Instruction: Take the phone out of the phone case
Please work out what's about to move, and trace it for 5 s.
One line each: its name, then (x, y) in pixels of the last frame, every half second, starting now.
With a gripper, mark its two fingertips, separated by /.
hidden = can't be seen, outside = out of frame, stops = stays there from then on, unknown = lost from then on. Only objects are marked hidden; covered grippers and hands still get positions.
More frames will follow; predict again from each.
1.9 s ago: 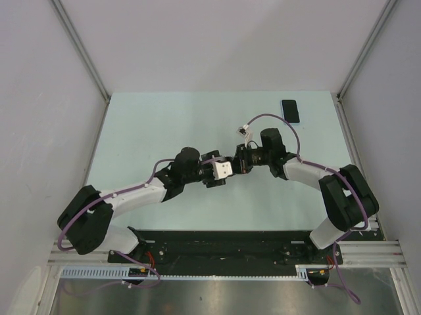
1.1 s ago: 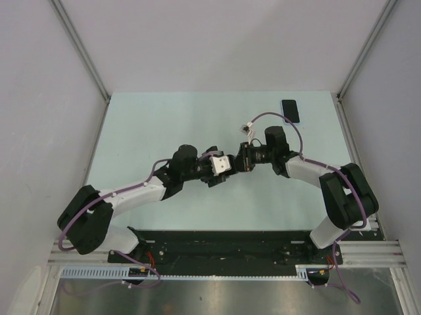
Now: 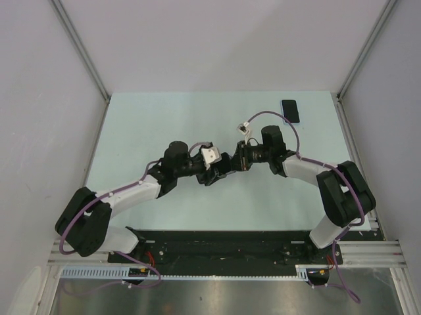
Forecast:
black phone: (224, 165) (220, 164) (216, 163) (216, 166) (221, 170) (227, 172) (228, 173) (229, 173) (229, 174) (232, 175) (238, 177)
lilac phone case: (226, 165) (228, 163) (230, 162) (251, 161) (285, 171) (309, 190) (314, 191) stops
robot's left gripper: (220, 158)/(226, 175) (219, 158)/(225, 174) (222, 154)/(227, 171) (222, 156)/(227, 173) (230, 163)/(234, 180) (234, 166)/(238, 183) (235, 167)/(239, 183) (235, 167)/(239, 184) (236, 168)/(239, 185) (239, 170)/(243, 187) (245, 170)/(249, 186)
robot's right gripper: (224, 168)/(225, 167) (223, 167)/(224, 167) (233, 162)/(234, 162) (253, 156)/(254, 156) (297, 168)/(299, 168) (320, 191)/(321, 192) (326, 190)/(327, 190) (325, 188)/(327, 189) (324, 185)/(329, 186) (325, 187)/(331, 188) (325, 187)/(335, 188)

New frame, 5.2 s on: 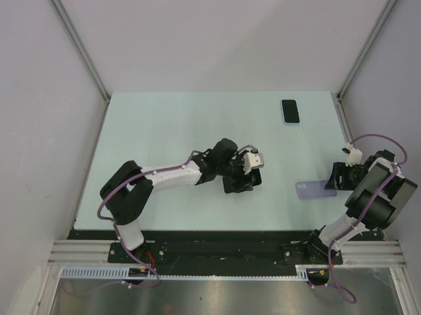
black phone: (242, 180) (251, 187) (258, 192) (262, 193) stops
robot's left gripper: (250, 173)/(253, 189) (259, 179)/(262, 195) (266, 187)/(268, 203) (270, 187)/(272, 205) (271, 184)/(274, 205) (272, 181)/(276, 202) (263, 172)/(267, 194) (218, 147)/(227, 167) (187, 140)/(200, 158) stops
robot's right gripper: (326, 187)/(337, 187) (327, 185)/(339, 185) (328, 180)/(342, 179) (327, 178)/(341, 177) (327, 177)/(341, 176) (326, 177)/(340, 176) (311, 164)/(331, 160) (298, 137)/(318, 133) (283, 119)/(302, 118) (284, 119)/(303, 118) (284, 119)/(299, 119)

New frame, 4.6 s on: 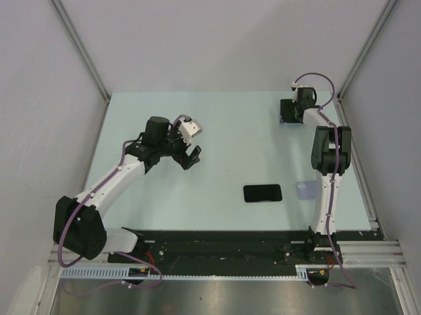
phone in light blue case: (290, 112) (290, 112) (274, 123) (255, 137) (240, 147) (231, 152) (228, 153) (225, 152) (223, 151) stops
robot's left gripper: (187, 142)/(199, 159) (188, 142)/(201, 159) (194, 144)/(207, 158) (205, 138)/(216, 150) (208, 150)/(218, 155) (209, 157)/(219, 159) (205, 149)/(216, 151) (202, 147)/(214, 149) (195, 143)/(207, 144) (193, 141)/(204, 142) (189, 140)/(201, 140)
robot's right gripper: (283, 120)/(302, 119) (284, 120)/(299, 119) (278, 129)/(292, 127) (254, 146)/(267, 140) (243, 156)/(254, 148) (233, 159)/(243, 148) (233, 164)/(243, 153) (227, 162)/(236, 150) (222, 160)/(233, 145) (219, 159)/(229, 145) (218, 158)/(227, 145)

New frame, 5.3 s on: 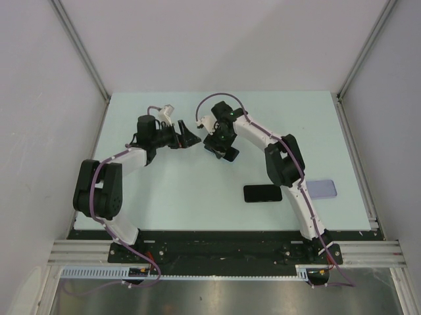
phone in light blue case: (222, 150) (224, 154) (227, 155) (232, 151) (235, 148) (237, 149) (236, 150) (233, 154) (229, 157) (227, 158) (227, 152)
robot's right gripper: (220, 158)/(227, 146) (220, 160)/(227, 148) (224, 164)/(231, 152) (224, 160)/(234, 150) (227, 151)/(241, 147) (230, 150)/(246, 146) (234, 153)/(251, 149) (221, 168)/(234, 161) (210, 166)/(219, 154) (233, 178)/(236, 163) (223, 174)/(225, 158)

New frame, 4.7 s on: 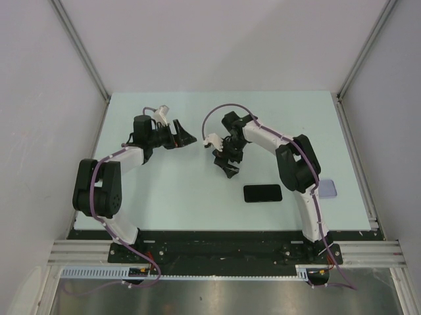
phone in light blue case: (227, 156) (227, 148) (228, 142) (228, 142) (228, 142) (228, 142) (227, 147) (225, 155) (225, 158) stops
robot's right gripper: (229, 178)/(231, 163) (221, 171)/(223, 155) (223, 149)/(224, 131) (231, 153)/(230, 136) (231, 152)/(228, 135) (229, 154)/(225, 137) (229, 155)/(226, 140) (226, 168)/(224, 152) (226, 168)/(225, 152) (226, 168)/(225, 153) (226, 170)/(227, 156)

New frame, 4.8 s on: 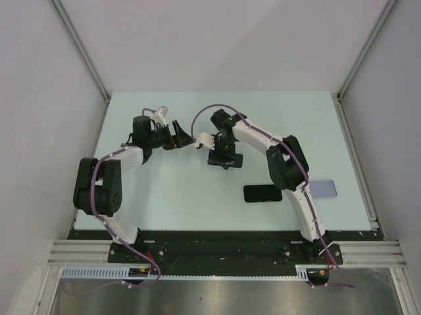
phone in light blue case: (225, 159) (226, 160) (217, 157) (211, 157) (210, 157) (209, 157) (209, 156) (208, 144) (209, 131) (213, 135) (215, 139)
robot's left gripper: (183, 142)/(194, 140) (185, 145)/(196, 143) (194, 151)/(204, 149) (202, 153)/(209, 152) (206, 155)/(209, 154) (207, 155)/(208, 154) (207, 155)/(208, 155) (205, 146)/(206, 147) (204, 131)/(205, 133) (208, 133)/(209, 135) (211, 138)/(211, 139)
robot's right gripper: (226, 168)/(226, 154) (225, 169)/(227, 155) (216, 164)/(219, 148) (209, 164)/(212, 148) (208, 164)/(211, 147) (209, 163)/(212, 146) (210, 161)/(214, 140) (220, 133)/(233, 114) (248, 118)/(255, 111) (239, 135)/(240, 122) (232, 141)/(232, 129)

